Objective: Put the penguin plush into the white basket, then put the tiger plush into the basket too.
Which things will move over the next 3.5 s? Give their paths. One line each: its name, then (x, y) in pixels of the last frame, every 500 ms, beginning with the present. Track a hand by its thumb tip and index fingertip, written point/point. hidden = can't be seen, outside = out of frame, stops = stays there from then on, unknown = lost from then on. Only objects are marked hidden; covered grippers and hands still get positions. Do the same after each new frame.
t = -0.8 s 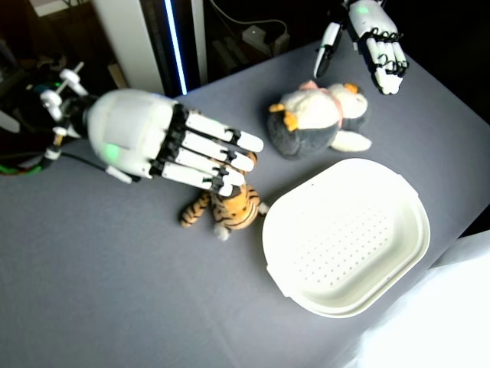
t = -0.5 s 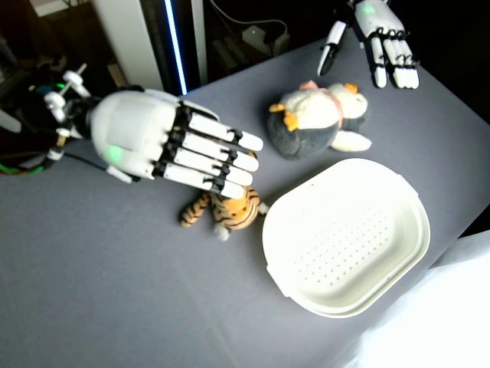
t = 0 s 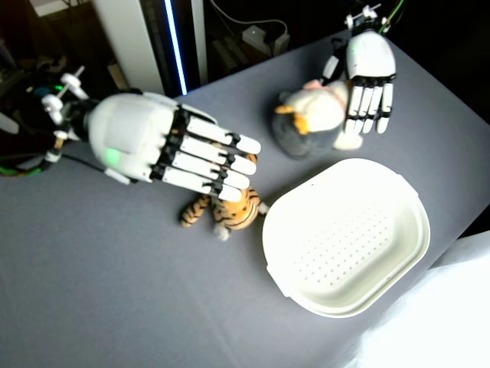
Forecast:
grey and white penguin plush: (322, 118) (360, 95) (388, 158) (391, 174) (389, 179) (387, 182) stops
orange striped tiger plush: (216, 180) (216, 180) (216, 180) (215, 180) (215, 180) (215, 178) (254, 173) (317, 249)
left robot hand: (215, 123)/(258, 148) (217, 123)/(260, 146) (211, 129)/(255, 153) (209, 135)/(246, 157) (209, 141)/(236, 159) (209, 147)/(227, 163) (234, 123)/(262, 127) (309, 182)/(356, 204)
right robot hand: (323, 83)/(349, 133) (357, 59)/(395, 89) (383, 112)/(428, 150) (375, 112)/(440, 138) (359, 98)/(447, 108) (348, 87)/(449, 81) (346, 78)/(449, 64) (343, 79)/(447, 64)

